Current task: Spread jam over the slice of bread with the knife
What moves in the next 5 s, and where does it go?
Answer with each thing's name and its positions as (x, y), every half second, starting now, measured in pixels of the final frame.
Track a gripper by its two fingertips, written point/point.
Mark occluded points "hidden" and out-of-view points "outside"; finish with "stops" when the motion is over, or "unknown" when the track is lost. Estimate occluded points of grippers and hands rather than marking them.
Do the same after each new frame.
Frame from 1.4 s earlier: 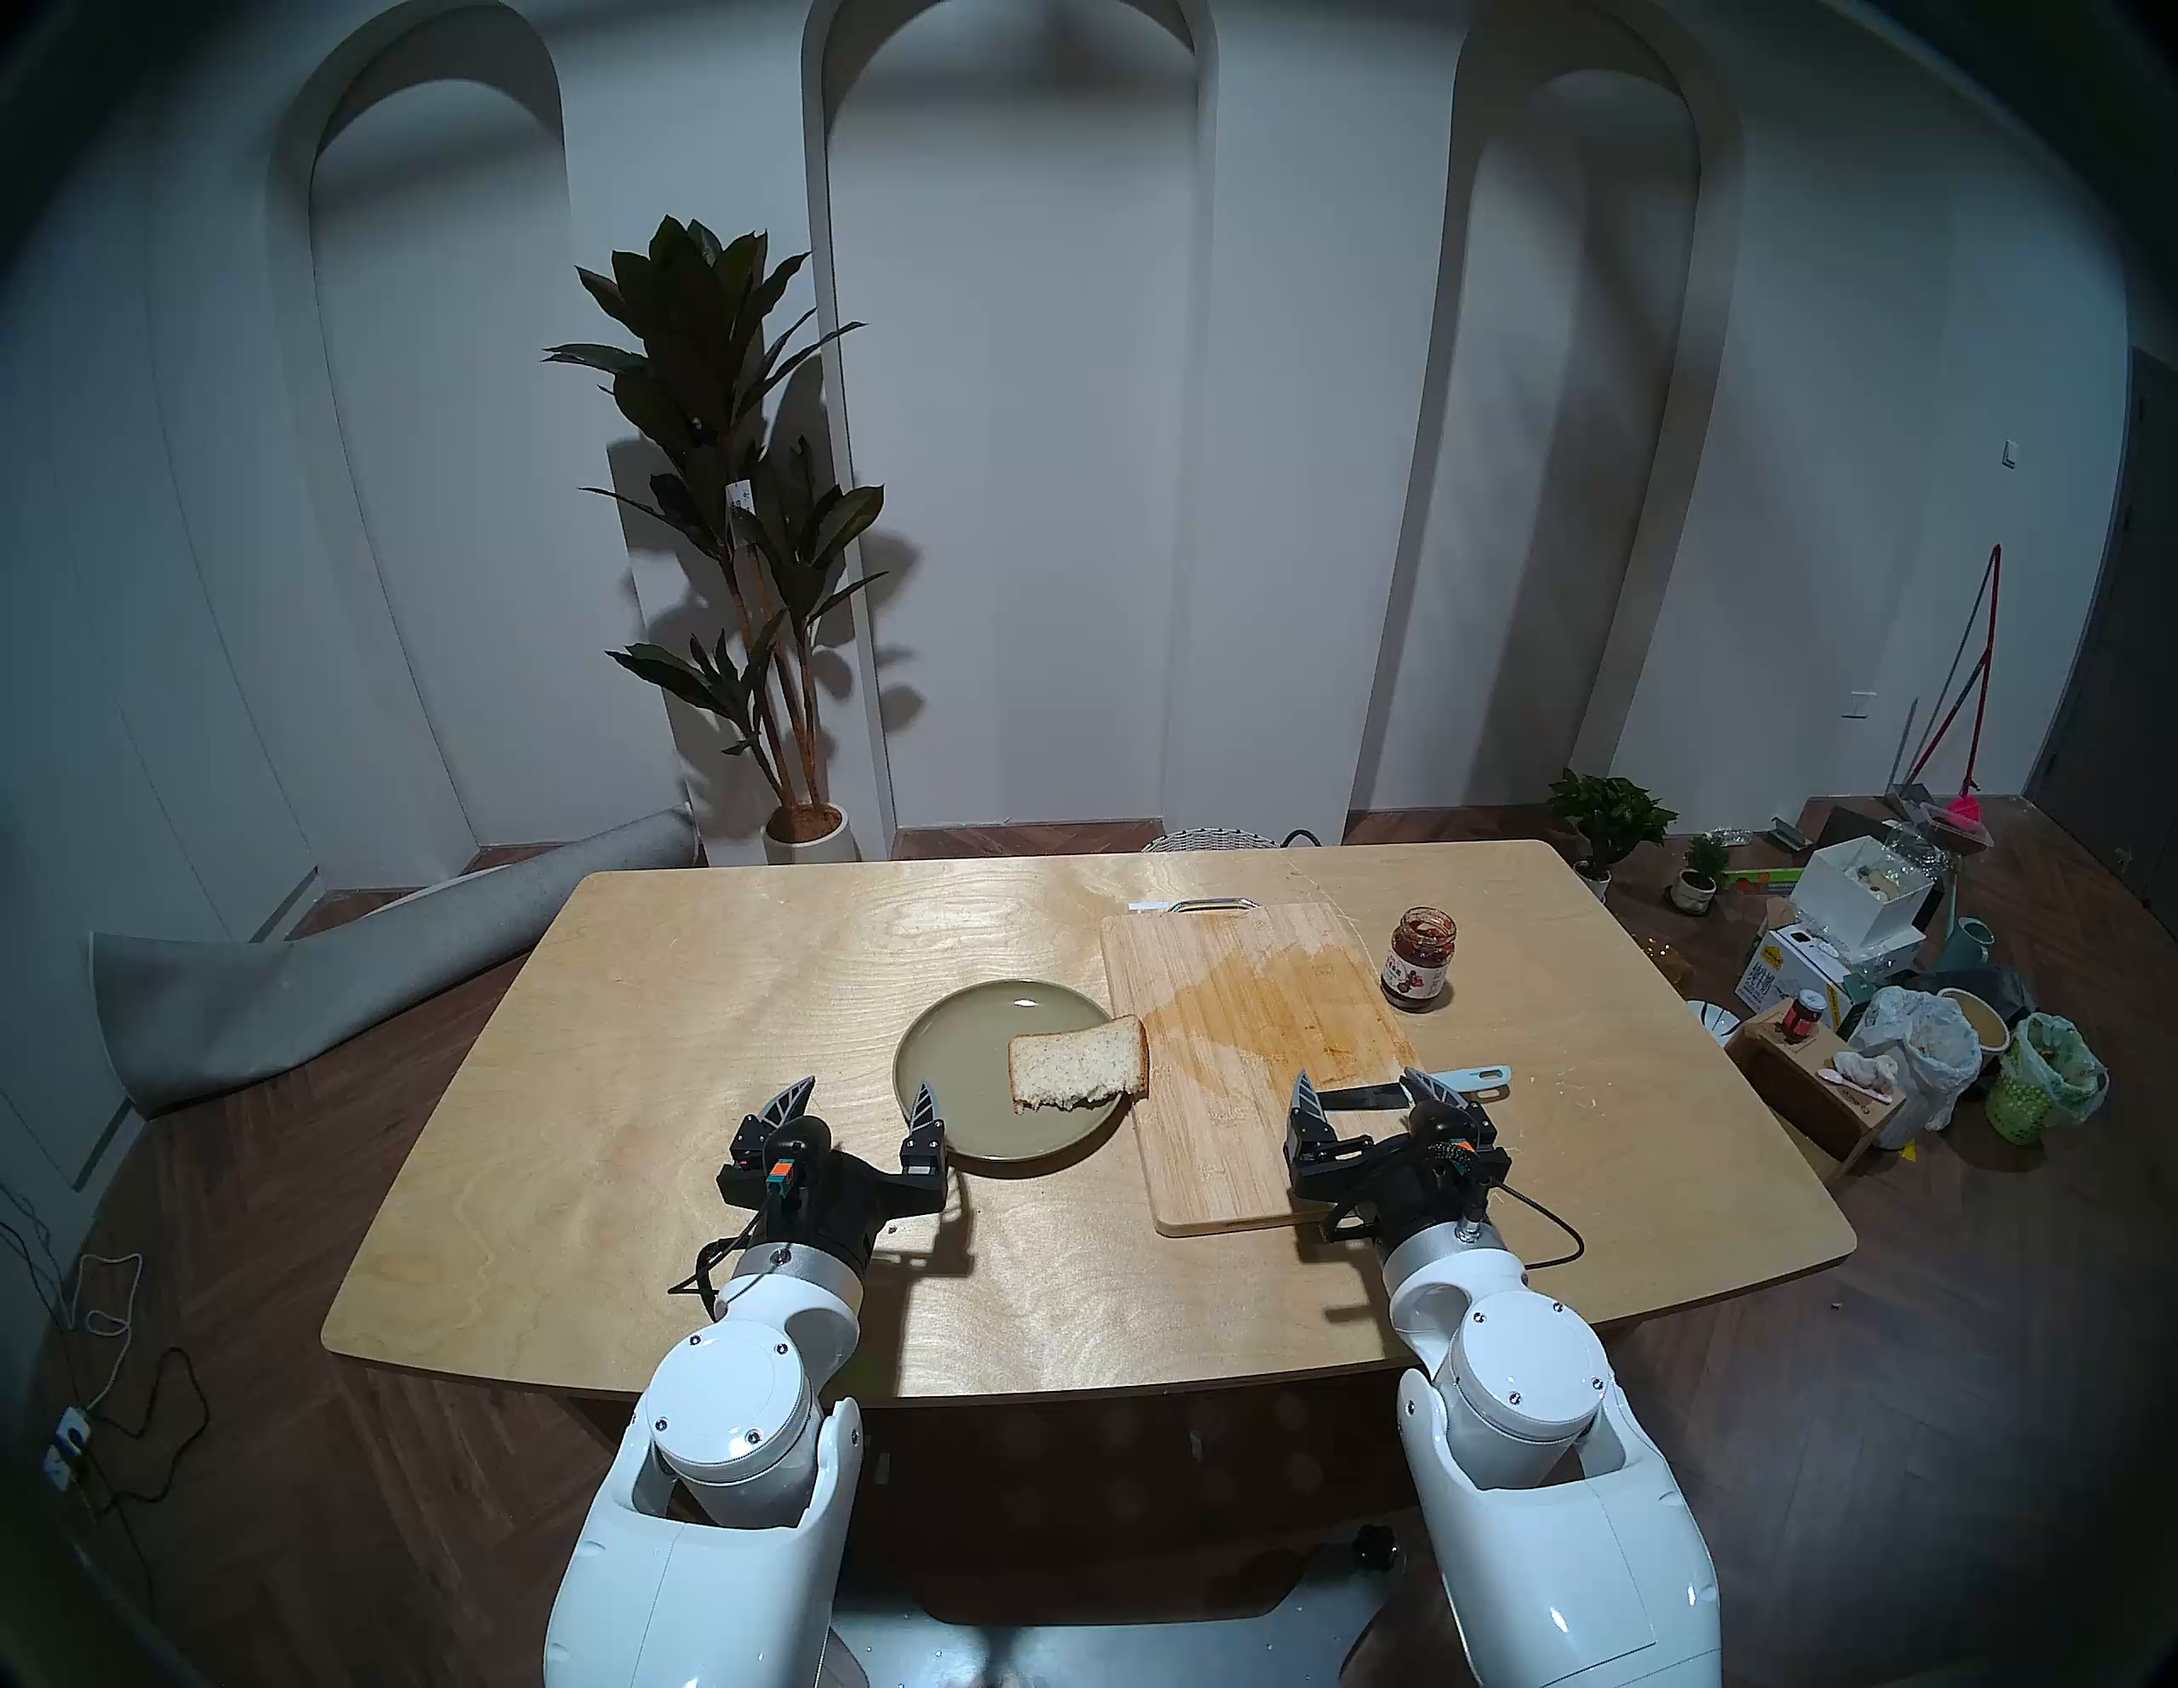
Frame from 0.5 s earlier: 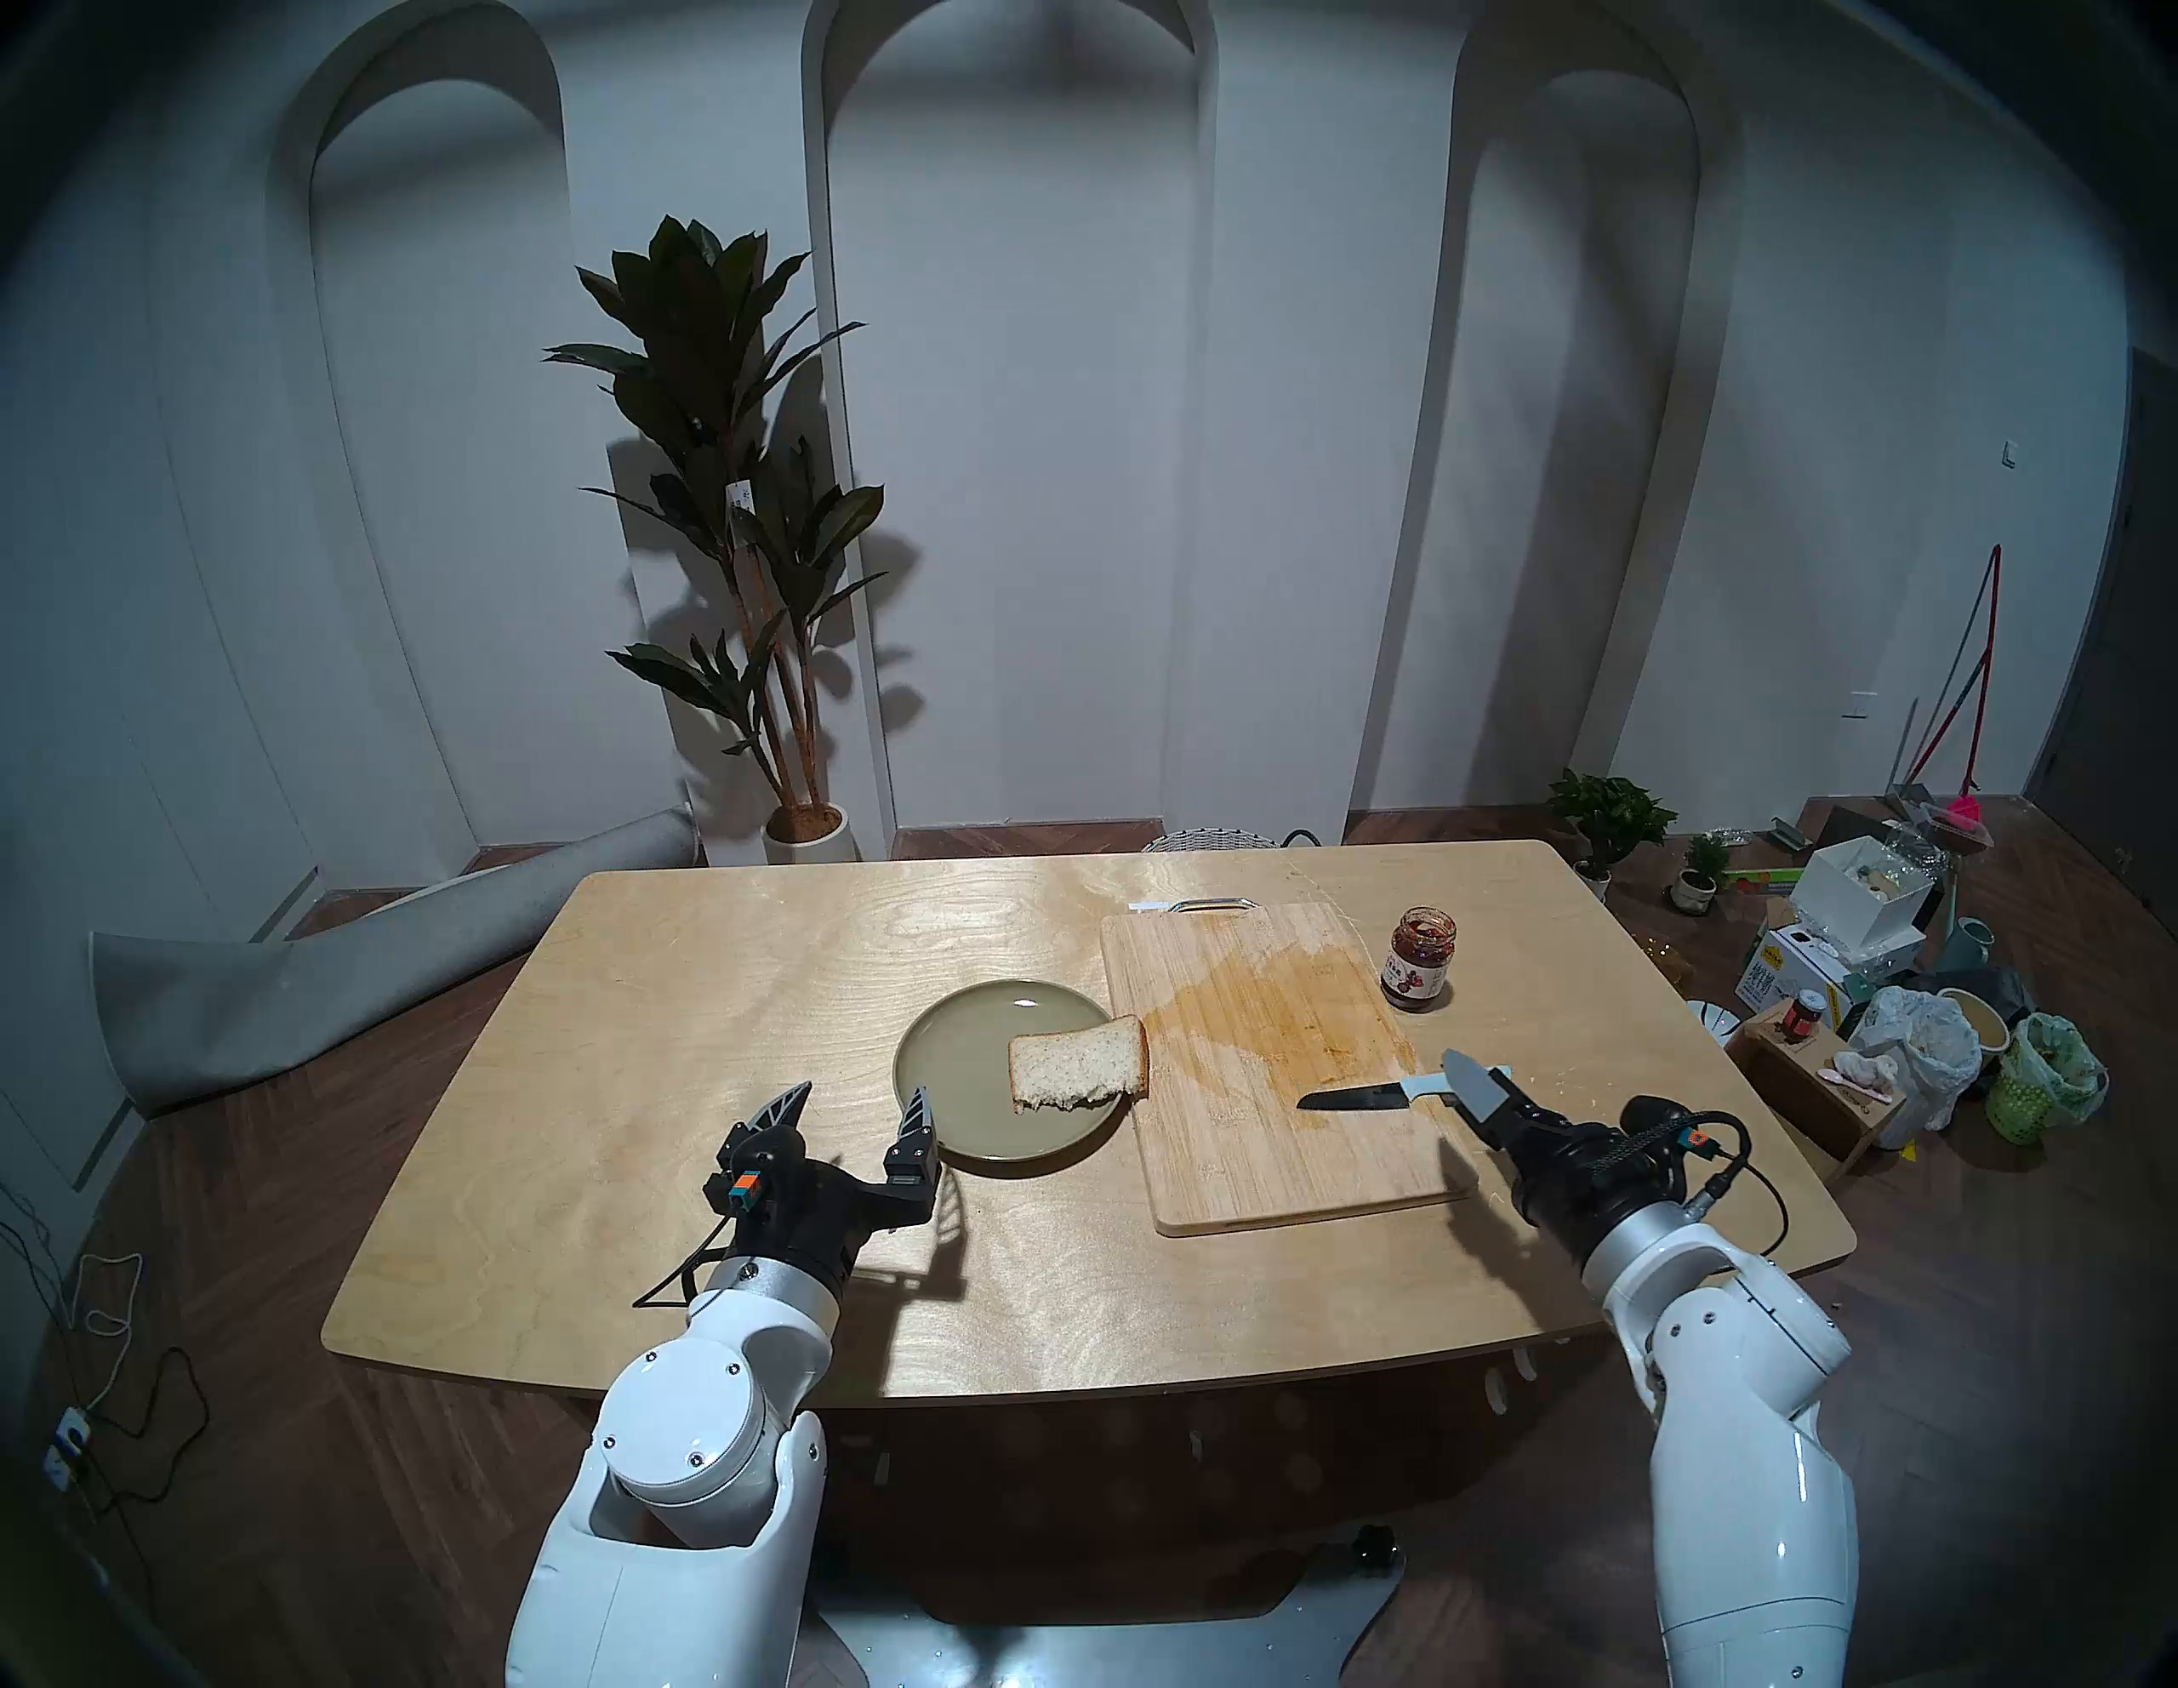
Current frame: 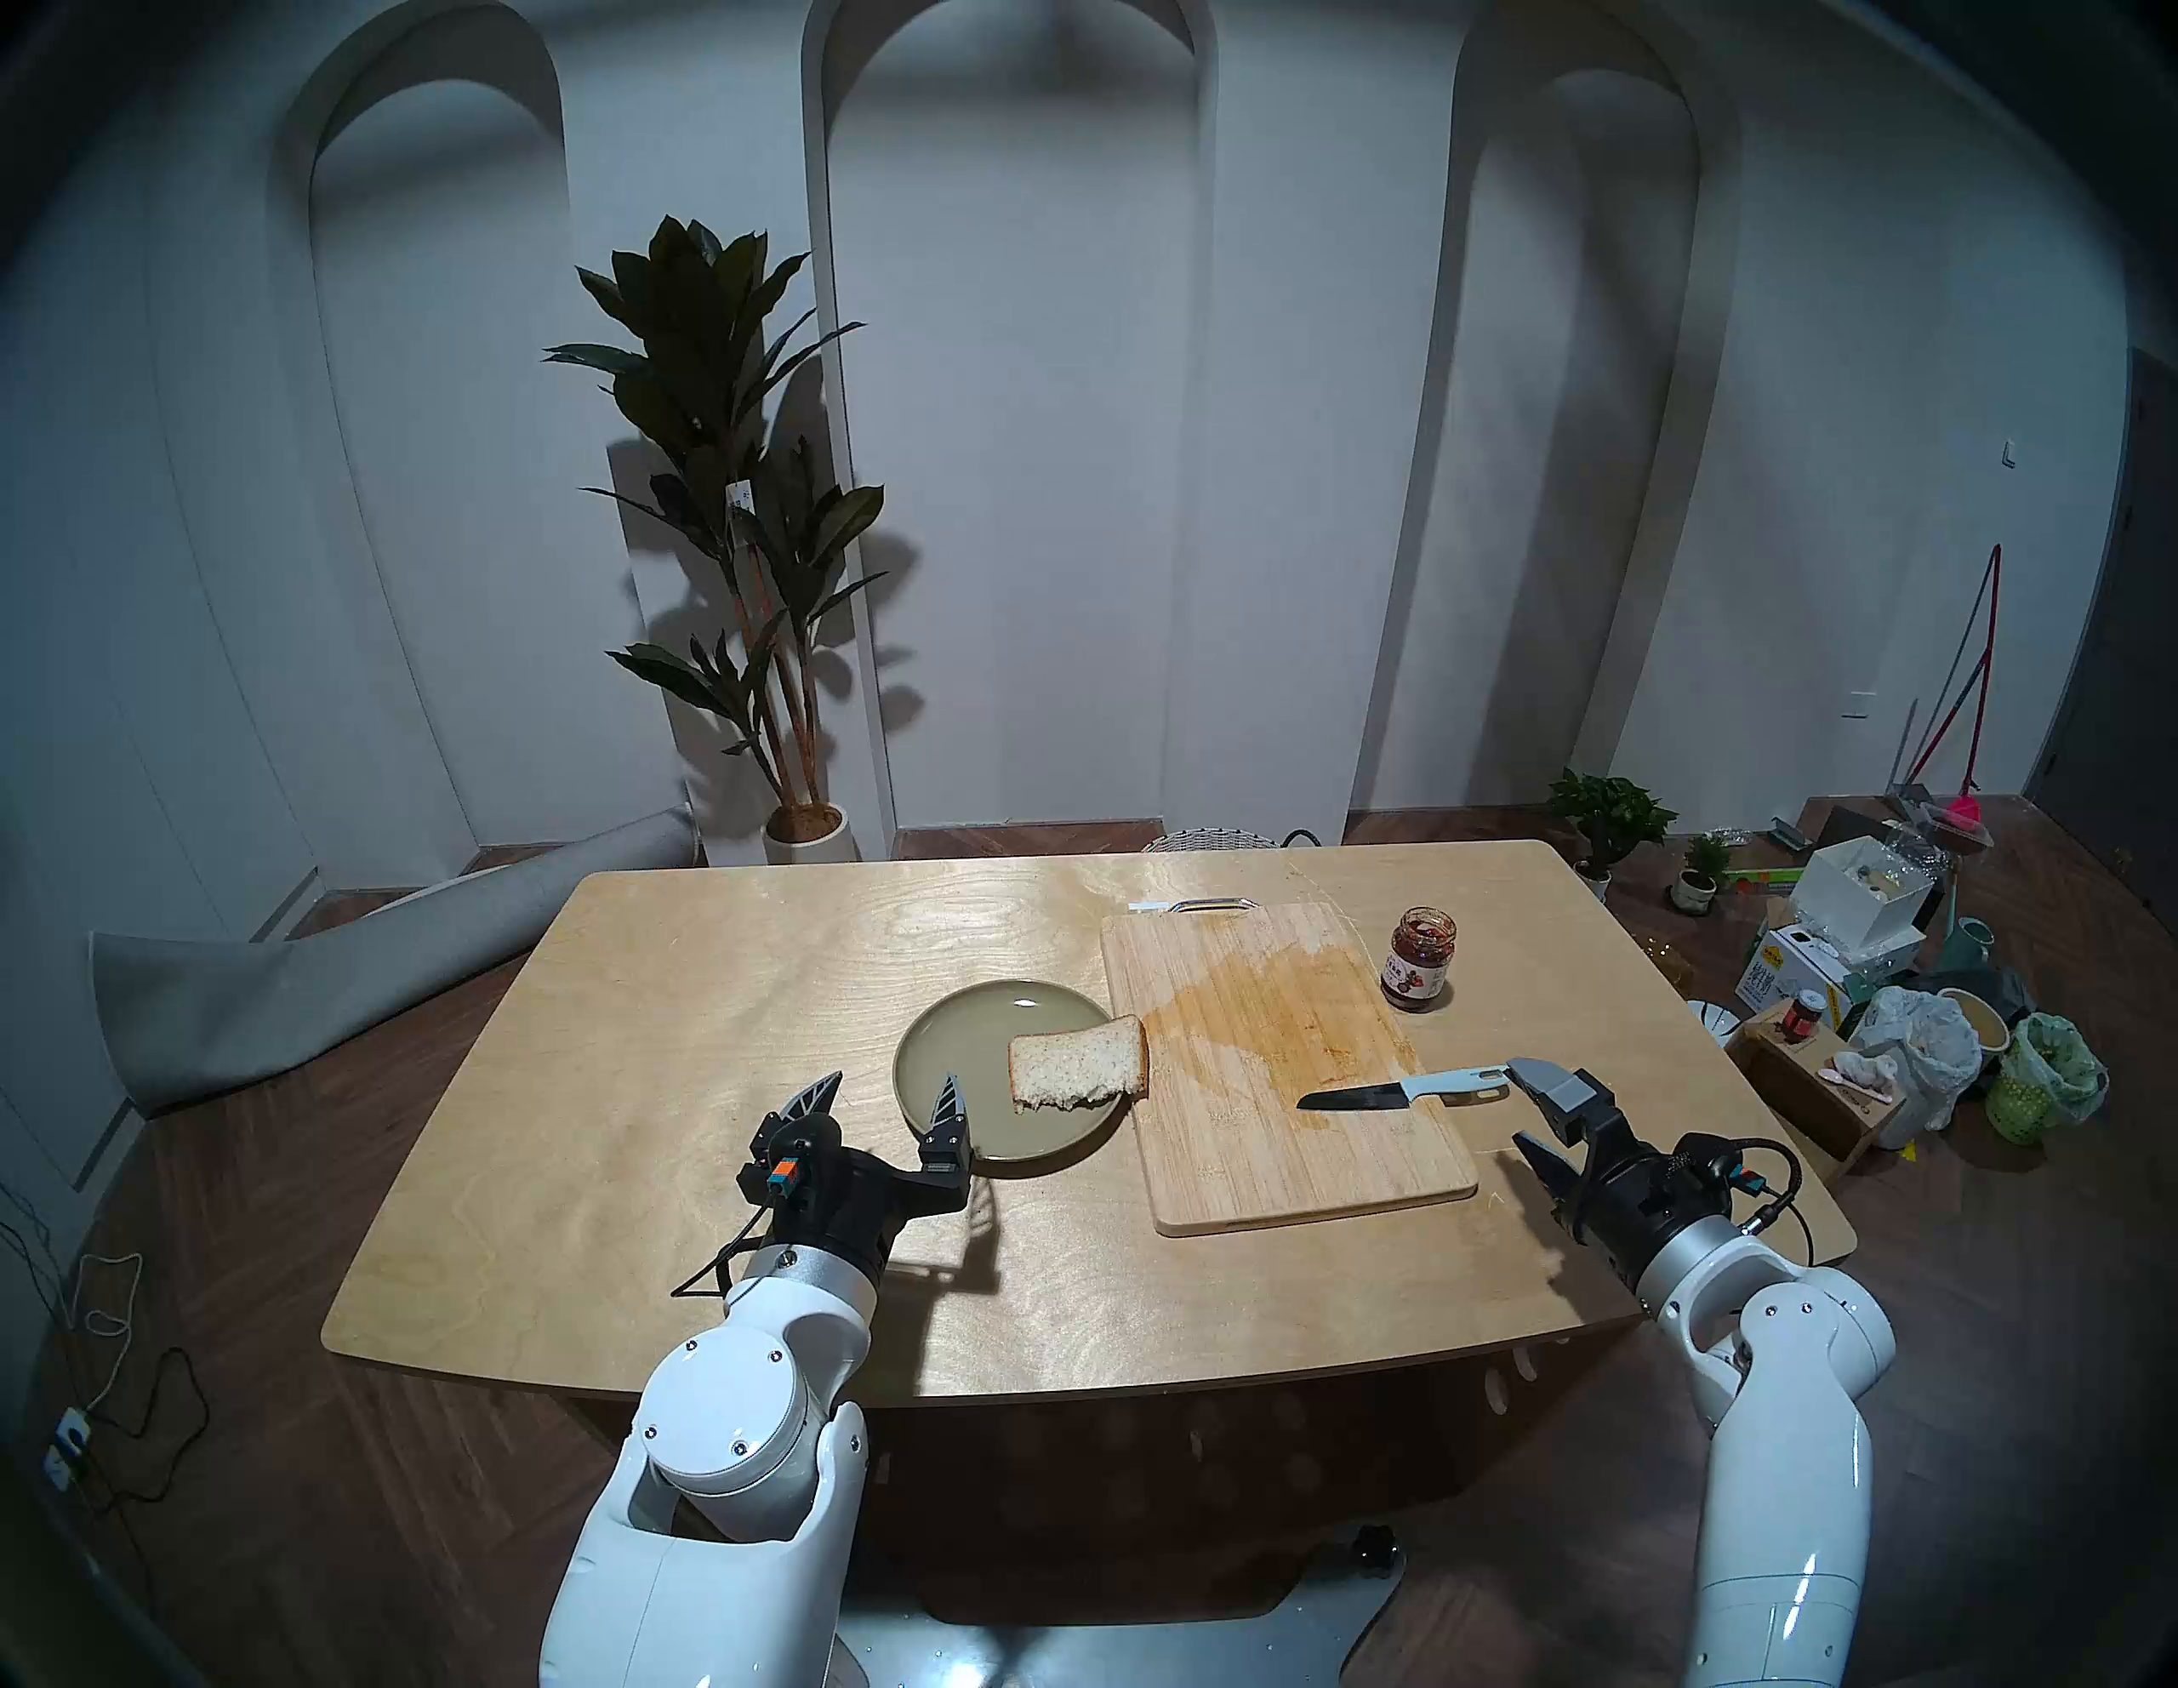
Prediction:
knife with light blue handle: (1405, 1089) (1405, 1089) (1405, 1089) (1405, 1089) (1405, 1089) (1405, 1089) (1404, 1071) (1402, 1046) (1434, 955) (1460, 839) (1433, 811)
robot's left gripper: (838, 1078)/(941, 1079) (847, 1080)/(950, 1080) (829, 1065)/(931, 1058) (836, 1061)/(938, 1053) (839, 1063)/(941, 1055) (834, 1063)/(937, 1054) (829, 1062)/(931, 1054) (822, 1063)/(924, 1054) (821, 1063)/(922, 1051) (807, 1049)/(907, 1033) (786, 1041)/(887, 1023)
robot's right gripper: (1509, 1125)/(1497, 1057) (1507, 1127)/(1508, 1051) (1484, 1120)/(1490, 1039) (1473, 1111)/(1482, 1029) (1457, 1087)/(1465, 1007) (1451, 1076)/(1458, 998) (1448, 1067)/(1452, 1001) (1440, 1036)/(1440, 1033) (1488, 907)/(1488, 905) (1509, 778)/(1508, 777) (1443, 763)/(1441, 763)

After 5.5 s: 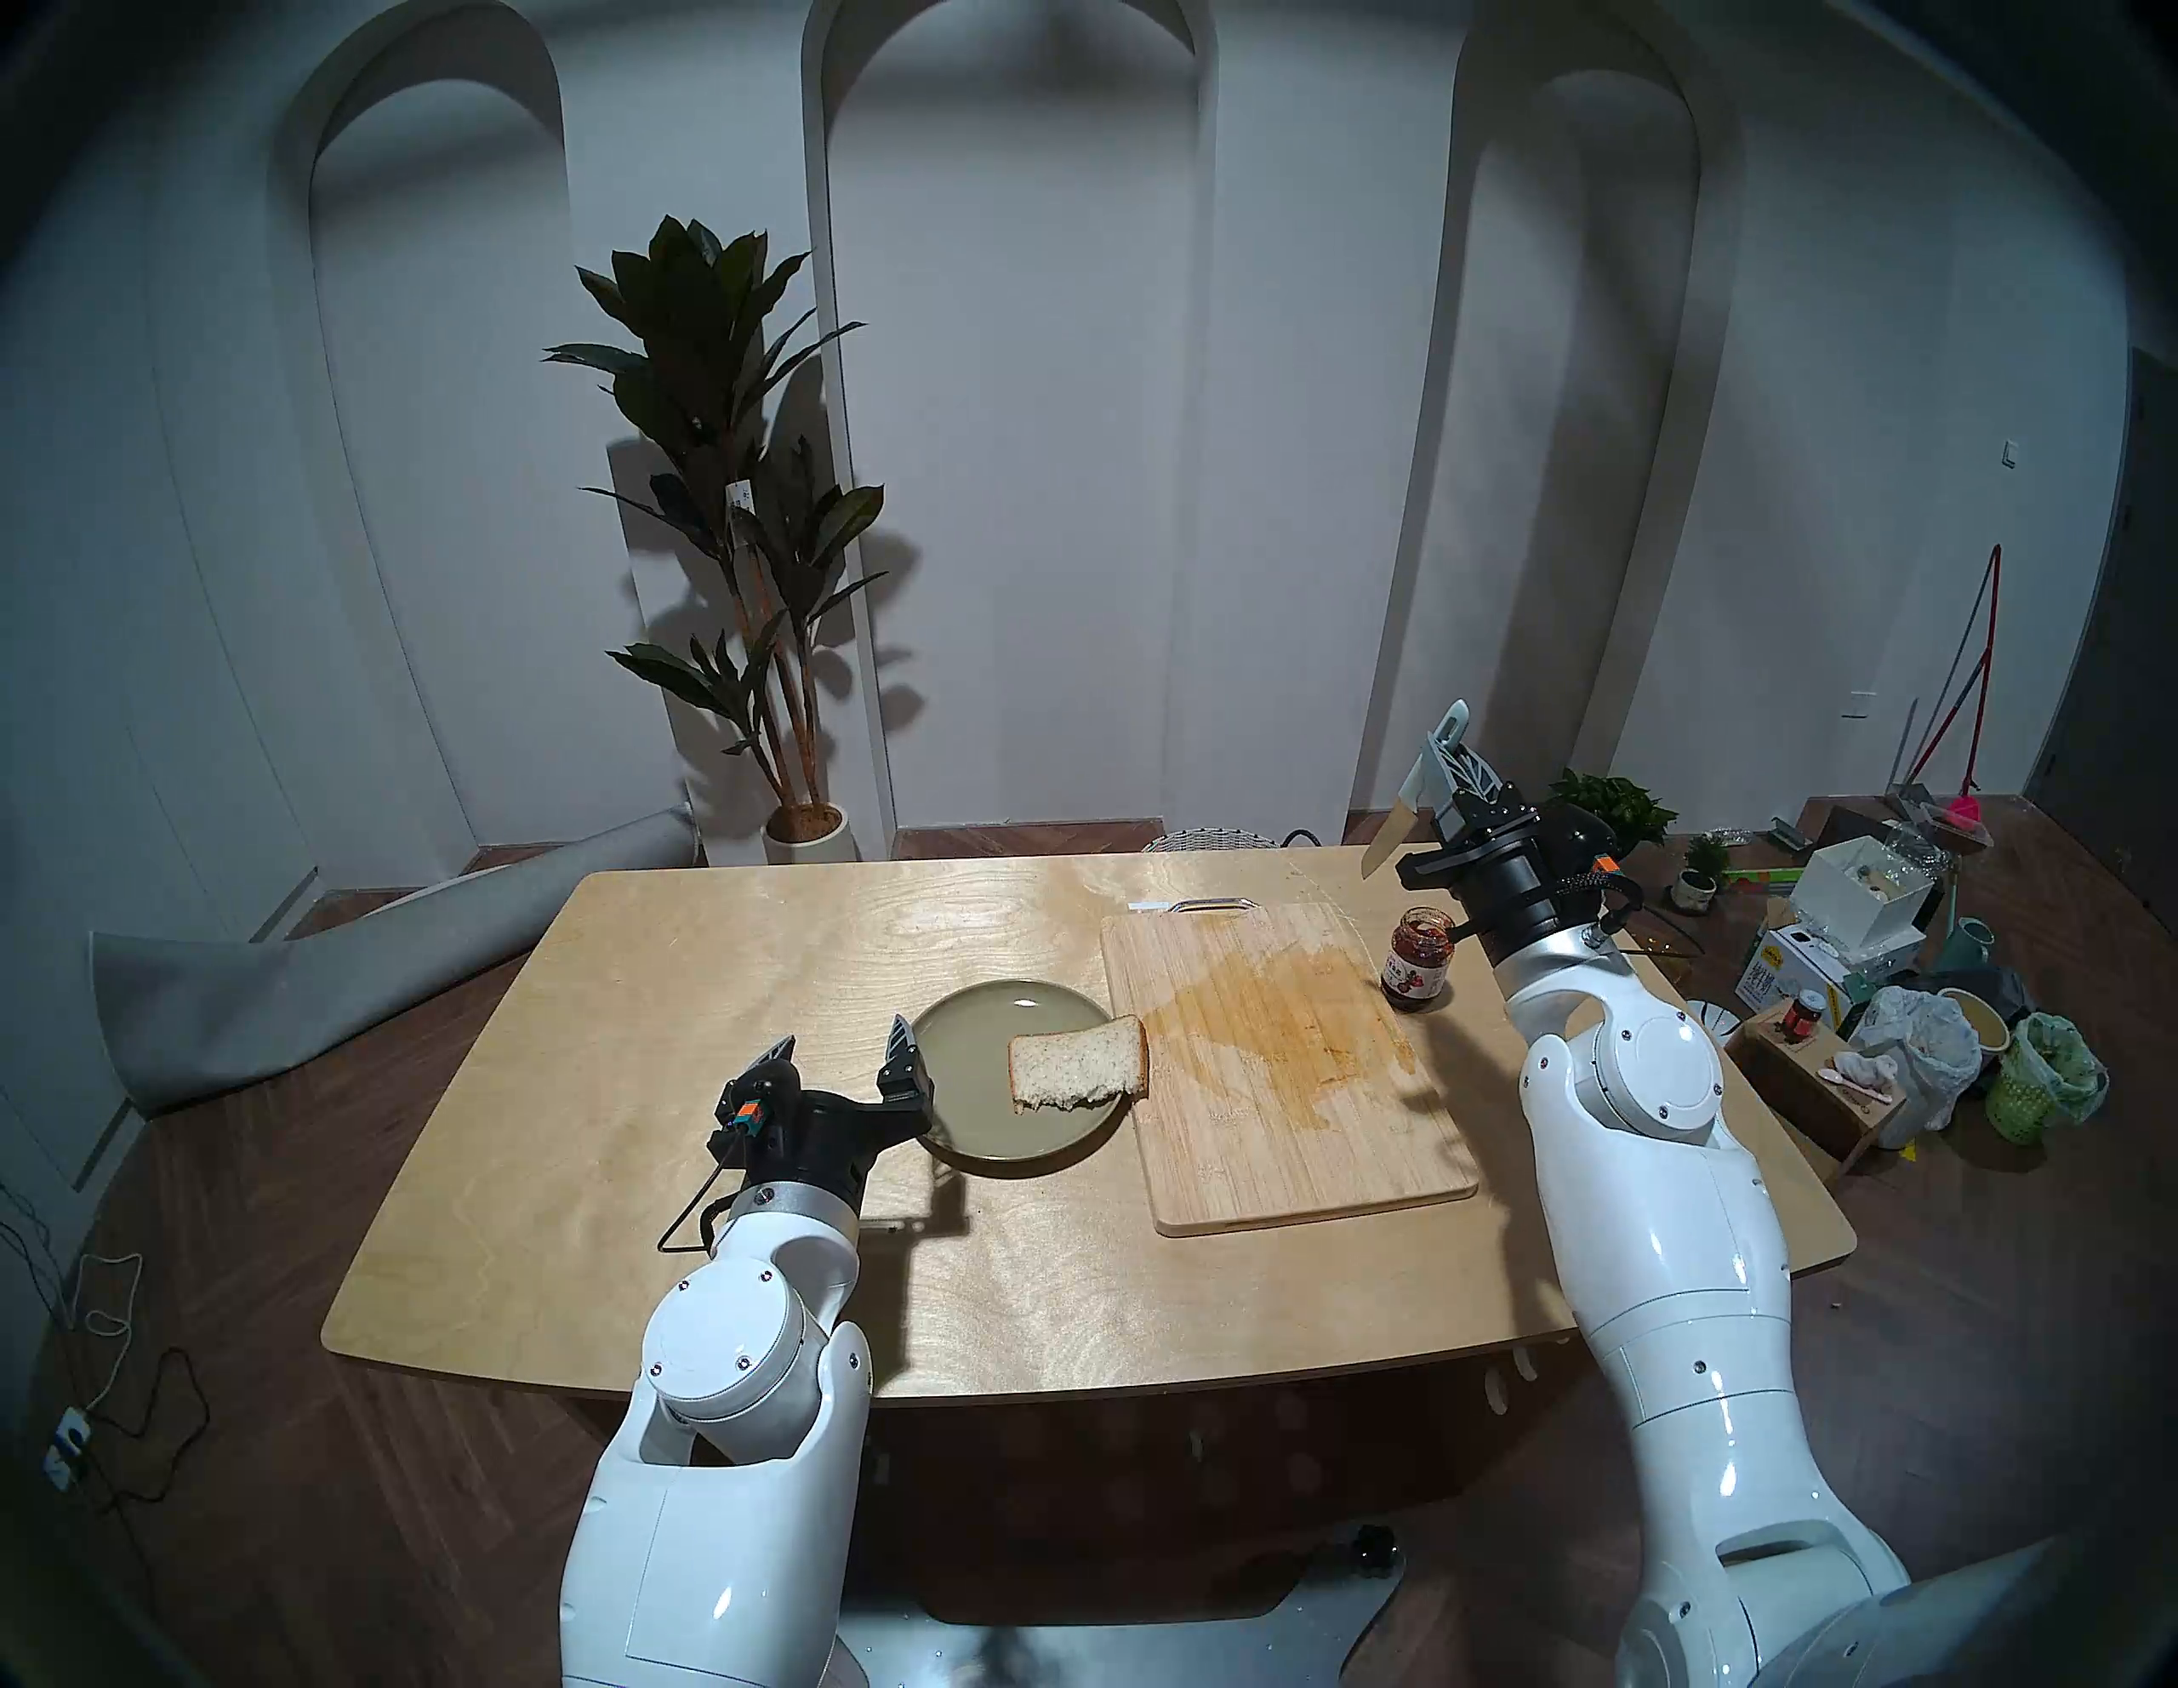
knife with light blue handle: (1416, 789) (1429, 793) (1474, 789) (1468, 796) (1462, 803) (1456, 810) (1447, 832) (1438, 854) (1431, 870) stops
robot's right gripper: (1419, 735)/(1416, 735) (1428, 743)/(1426, 744) (1477, 740)/(1474, 740) (1465, 782)/(1462, 781) (1458, 755)/(1455, 755) (1453, 751)/(1450, 751) (1446, 780)/(1443, 780) (1429, 825)/(1426, 825) (1412, 828)/(1409, 828) (1408, 823)/(1405, 824) (1408, 843)/(1405, 843)

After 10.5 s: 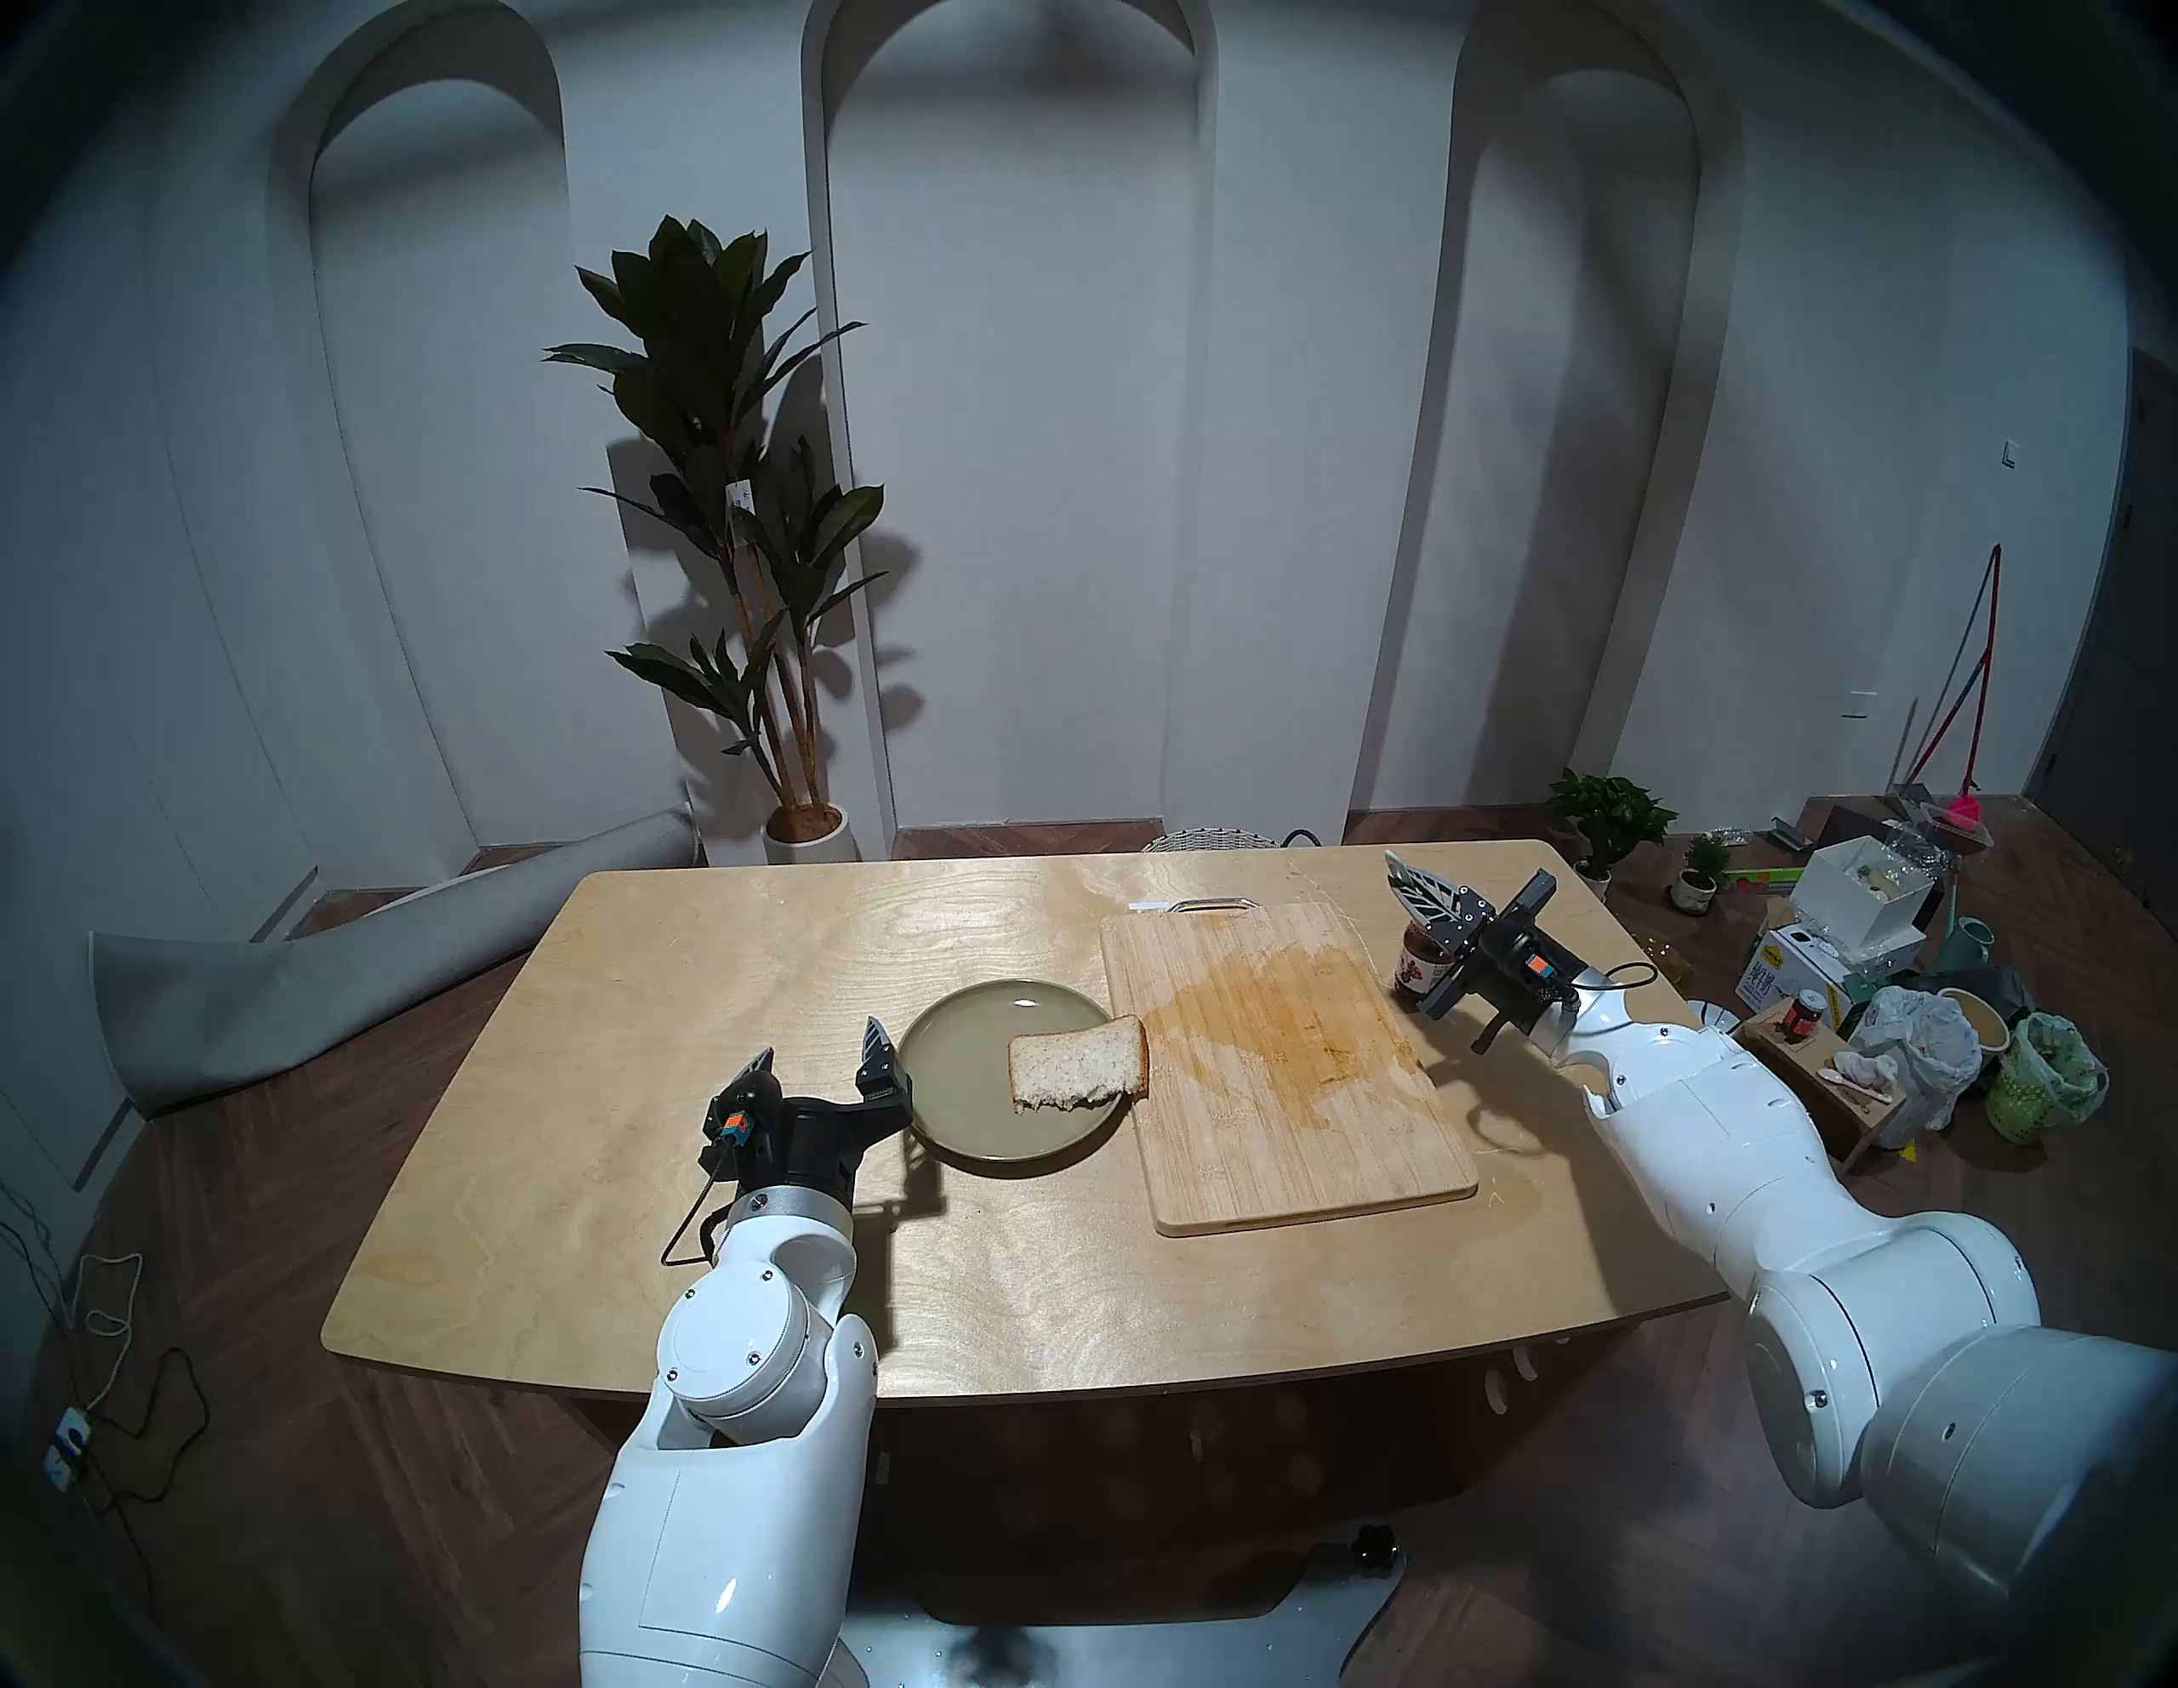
knife with light blue handle: (1412, 905) (1411, 896) (1409, 887) (1409, 877) (1408, 871) (1406, 868) (1405, 884) (1403, 899) (1406, 887) (1395, 869) (1325, 859)
robot's right gripper: (1382, 871)/(1380, 874) (1384, 858)/(1382, 861) (1380, 851)/(1378, 853) (1378, 840)/(1376, 842) (1378, 833)/(1376, 836) (1376, 830)/(1374, 833) (1370, 843)/(1369, 845) (1363, 863)/(1361, 865) (1368, 845)/(1366, 848) (1370, 829)/(1368, 832) (1355, 818)/(1353, 821)

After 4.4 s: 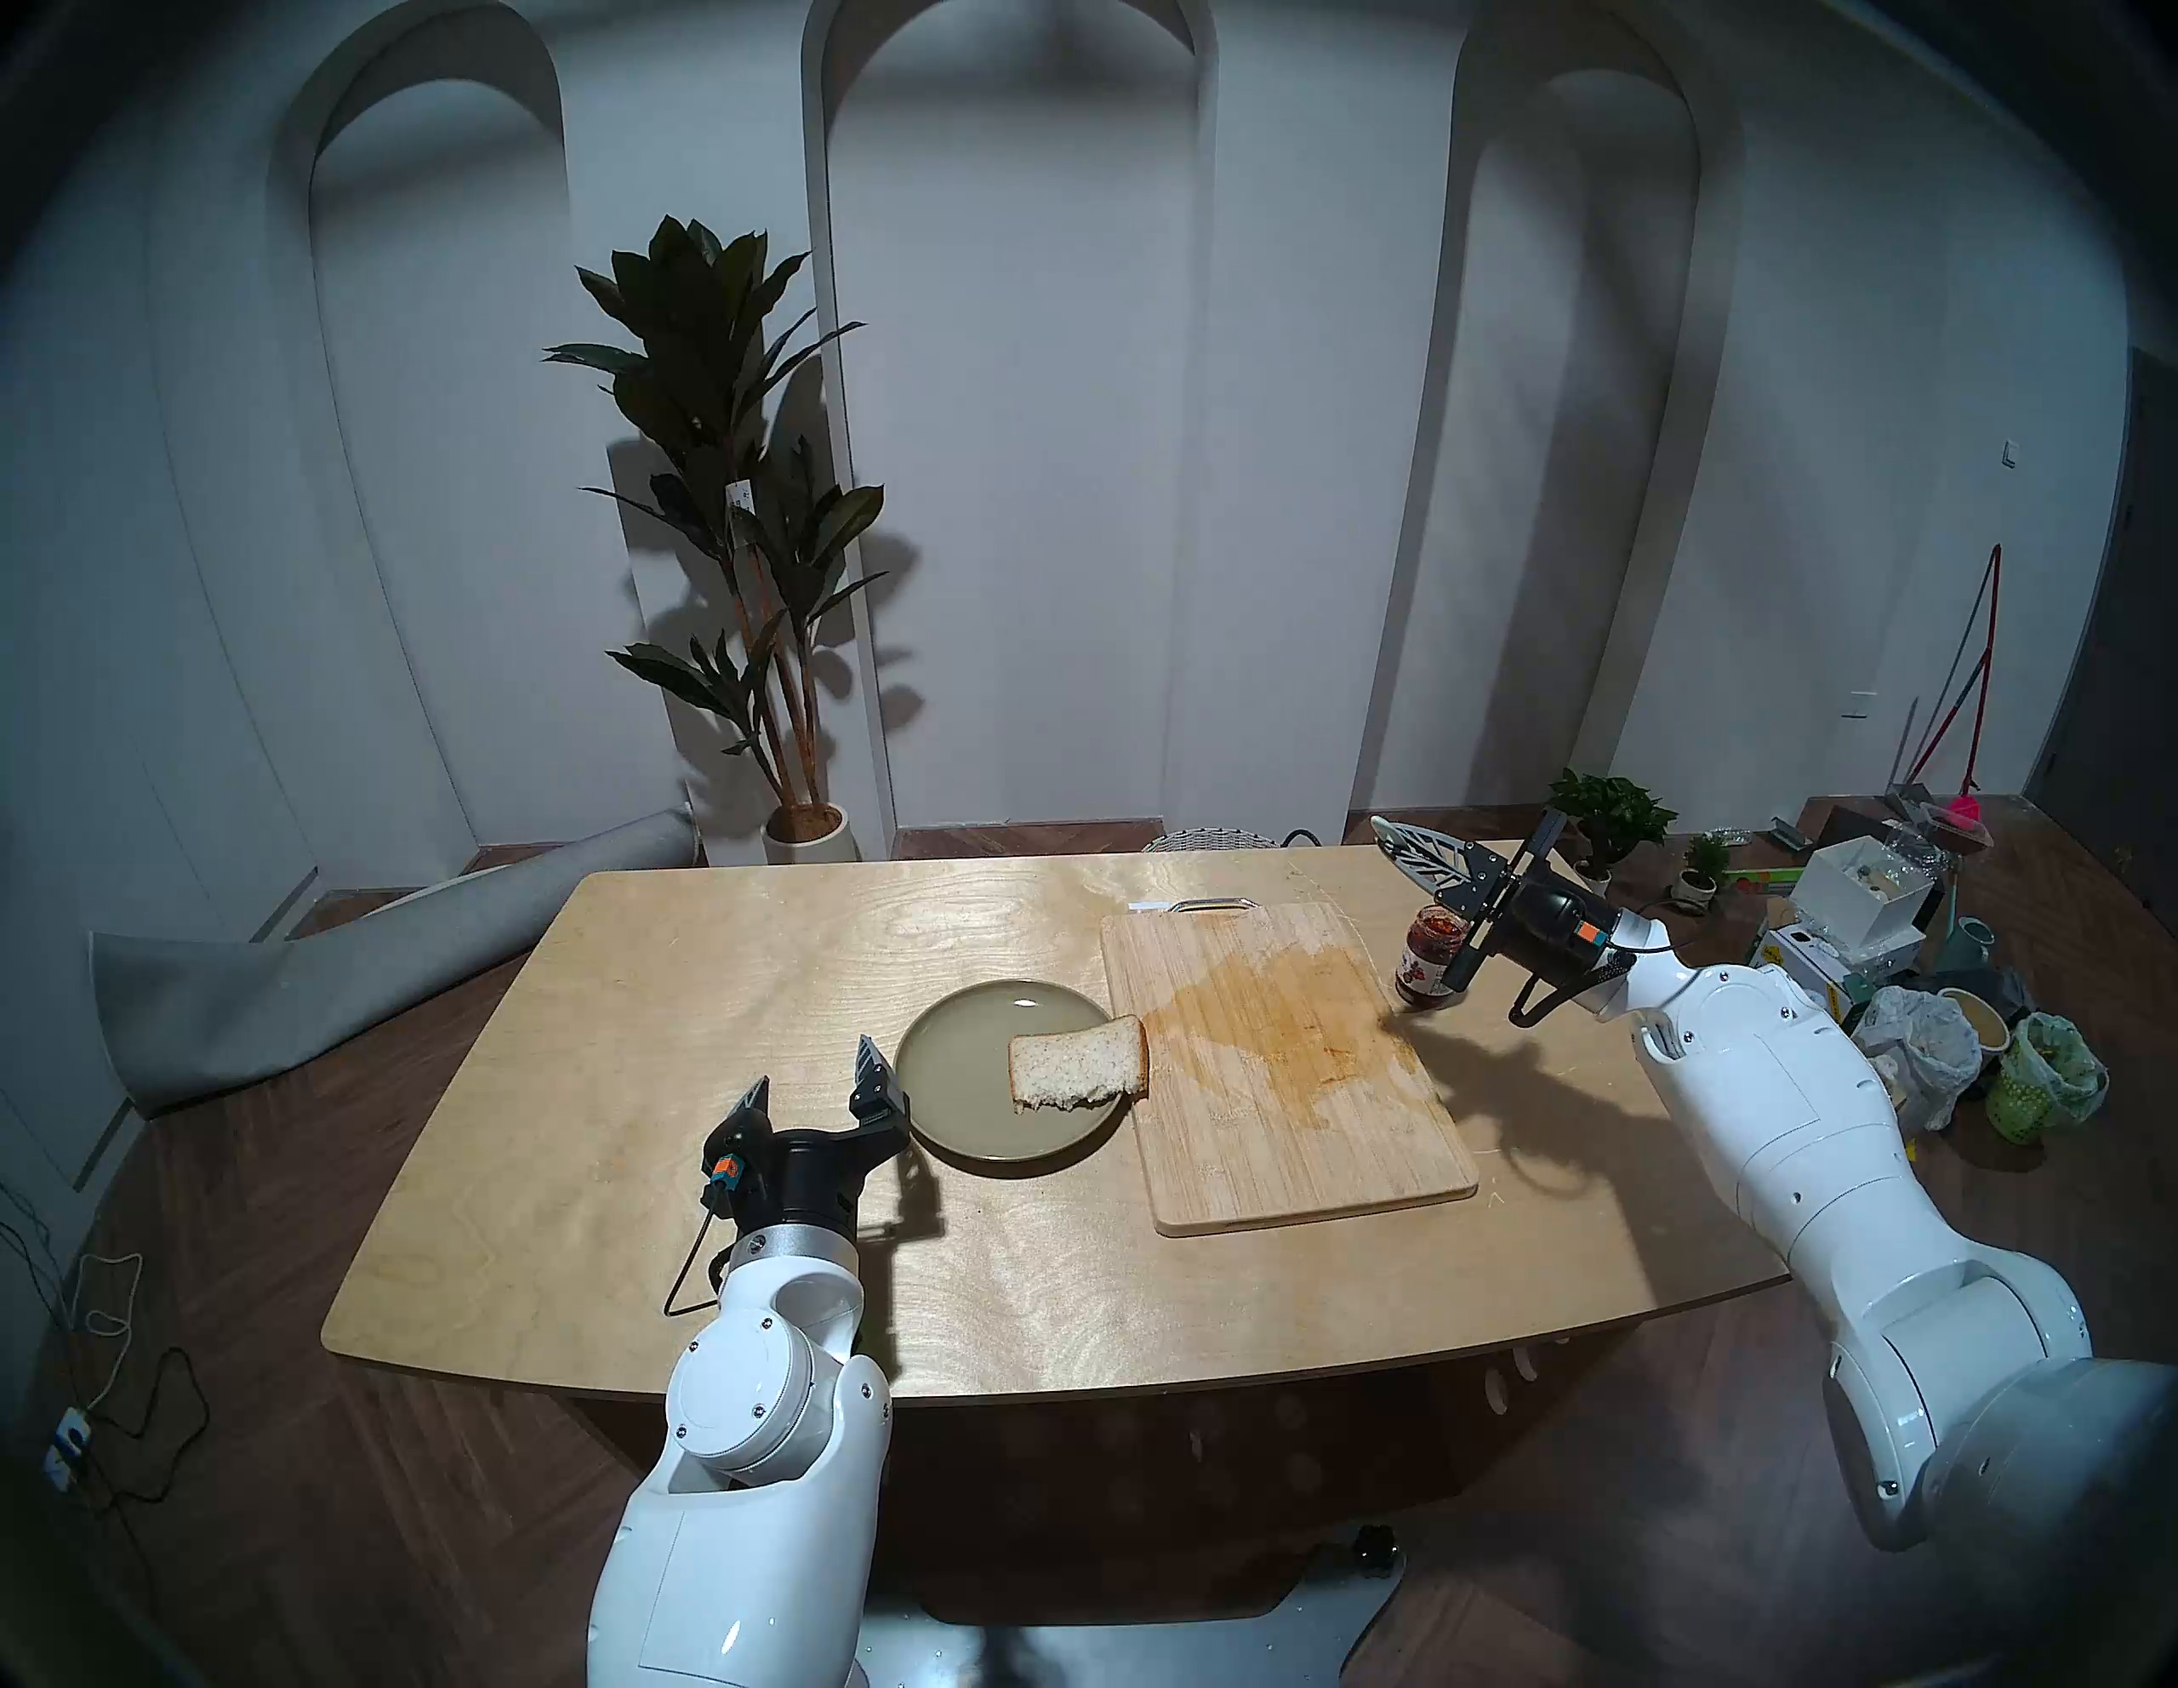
knife with light blue handle: (1409, 871) (1339, 861) (1268, 851) (1198, 841) (1230, 890) (1261, 931) (1251, 963) (1232, 995) (1215, 1003) (1202, 1026) (1193, 1033)
robot's left gripper: (762, 1082)/(853, 1043) (758, 1080)/(848, 1041) (713, 1077)/(804, 1034) (700, 1051)/(799, 1025) (704, 1025)/(807, 1018) (738, 1017)/(839, 1029) (786, 1027)/(884, 1053) (780, 1031)/(873, 1054) (799, 1059)/(874, 1043) (829, 1089)/(897, 1062) (848, 1070)/(904, 1047)
robot's right gripper: (1370, 832)/(1368, 835) (1365, 819)/(1363, 822) (1268, 815)/(1266, 819) (1175, 808)/(1172, 811) (1233, 829)/(1230, 830) (1301, 888)/(1299, 886) (1302, 941)/(1302, 939) (1290, 970)/(1290, 967) (1271, 974)/(1270, 971) (1256, 997)/(1255, 995) (1254, 993)/(1253, 990)

